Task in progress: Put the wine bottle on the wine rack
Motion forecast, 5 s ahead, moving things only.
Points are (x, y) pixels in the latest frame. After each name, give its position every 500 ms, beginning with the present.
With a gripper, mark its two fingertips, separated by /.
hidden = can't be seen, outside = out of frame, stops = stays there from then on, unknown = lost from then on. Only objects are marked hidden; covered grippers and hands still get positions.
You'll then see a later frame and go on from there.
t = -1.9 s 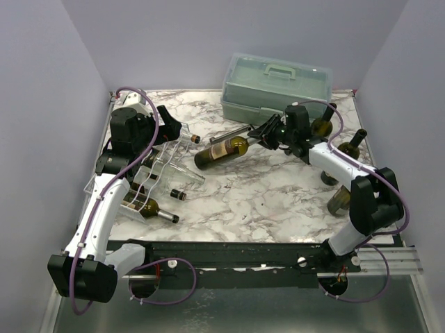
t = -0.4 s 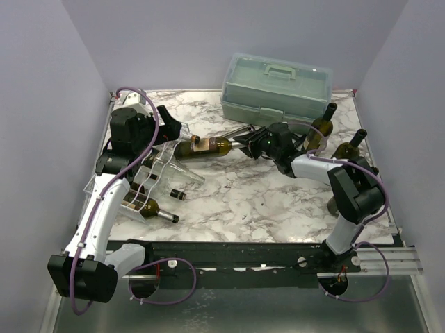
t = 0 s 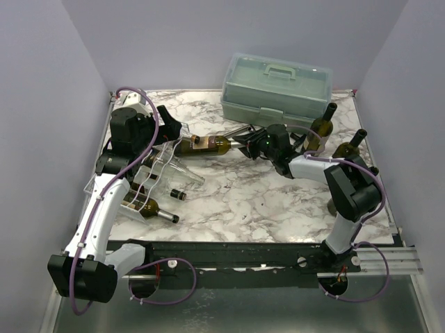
green wine bottle with silver neck and brown label: (204, 146) (202, 146) (197, 146) (190, 145) (182, 144) (177, 144) (173, 144) (171, 144) (170, 144) (172, 145) (174, 146)
robot's right gripper: (235, 138)/(236, 143) (231, 143)/(232, 148) (226, 146)/(226, 152) (218, 145)/(217, 150) (211, 144)/(210, 149) (205, 143)/(204, 148) (200, 142)/(200, 147) (197, 142)/(196, 146) (197, 137)/(195, 148) (197, 136)/(195, 152) (196, 141)/(198, 162)

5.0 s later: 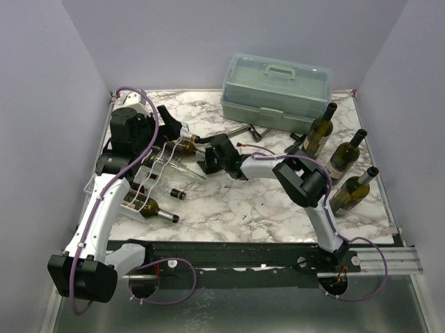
green wine bottle with black neck and tan label: (318, 135) (318, 135) (318, 135) (318, 135) (318, 135) (318, 135) (318, 135) (318, 135) (314, 138) (306, 141) (290, 148)
robot's right gripper: (196, 142)/(199, 162) (203, 145)/(209, 165) (216, 151)/(232, 165) (232, 135)/(255, 136) (275, 96)/(307, 96) (325, 75)/(356, 81) (326, 97)/(351, 103) (324, 107)/(341, 110) (322, 115)/(334, 116) (319, 116)/(326, 117) (300, 128)/(306, 129)

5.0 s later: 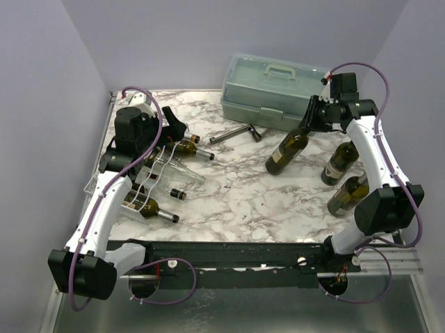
green wine bottle with black neck and tan label: (289, 148) (264, 162) (237, 173) (209, 176) (182, 175) (156, 174) (141, 176) (132, 181) (129, 183) stops
robot's left gripper: (163, 129)/(186, 125) (163, 129)/(186, 125) (162, 129)/(185, 125) (160, 128)/(183, 124) (151, 125)/(176, 121) (145, 124)/(171, 120) (142, 124)/(168, 120) (137, 123)/(164, 119) stops
robot's right gripper: (300, 128)/(306, 129) (280, 144)/(285, 147) (264, 155)/(267, 159) (242, 154)/(244, 159) (205, 167)/(206, 172) (179, 173)/(179, 178) (166, 171)/(167, 176) (160, 178)/(160, 183) (159, 181)/(160, 186) stops

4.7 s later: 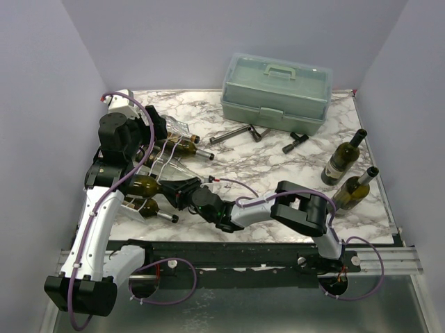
green wine bottle with black neck and tan label: (129, 184) (128, 185) (128, 188) (131, 194) stops
robot's left gripper: (137, 123)/(164, 119) (137, 123)/(164, 119) (137, 123)/(164, 119) (137, 123)/(164, 119) (138, 124)/(164, 119) (144, 124)/(169, 121) (147, 126)/(172, 122) (148, 126)/(173, 122) (150, 126)/(174, 122) (151, 126)/(176, 123) (154, 126)/(178, 123)
robot's right gripper: (161, 183)/(161, 188) (156, 183)/(157, 191) (154, 182)/(155, 195) (153, 184)/(159, 201) (165, 189)/(181, 201) (194, 185)/(220, 177) (267, 155)/(293, 148) (330, 120)/(365, 128) (340, 126)/(375, 137) (347, 113)/(378, 122) (347, 121)/(376, 131)

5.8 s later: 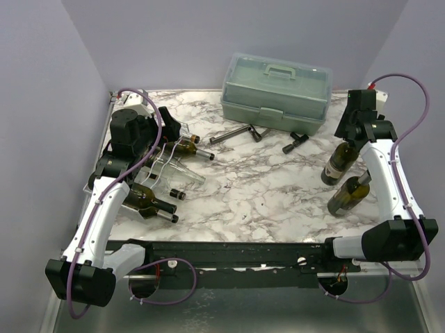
green wine bottle with black neck and white label: (342, 160) (338, 158) (309, 162) (272, 166) (240, 168) (212, 166) (191, 165) (175, 160) (160, 158) (147, 158) (144, 162)
robot's right gripper: (346, 134)/(363, 140) (346, 137)/(354, 139) (324, 137)/(331, 139) (294, 146)/(298, 149) (258, 156)/(261, 159) (242, 147)/(243, 151) (222, 151)/(223, 156) (205, 152)/(207, 157) (191, 150)/(192, 155) (180, 150)/(181, 154) (176, 157)/(178, 161)

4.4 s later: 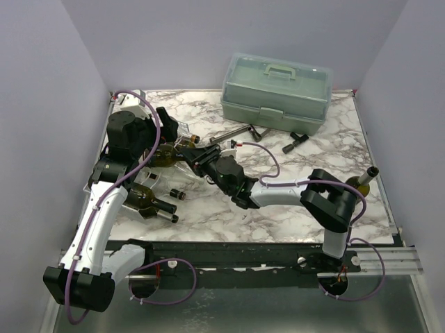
green wine bottle with black neck and white label: (147, 157) (144, 162) (141, 163) (140, 165) (140, 167) stops
robot's right gripper: (181, 149)/(182, 154) (177, 157)/(179, 161) (174, 159)/(176, 164) (172, 161)/(173, 166) (165, 166)/(166, 173) (164, 169)/(167, 184) (168, 178)/(177, 194) (175, 184)/(188, 192) (172, 184)/(182, 187) (172, 183)/(194, 184) (210, 167)/(236, 160)

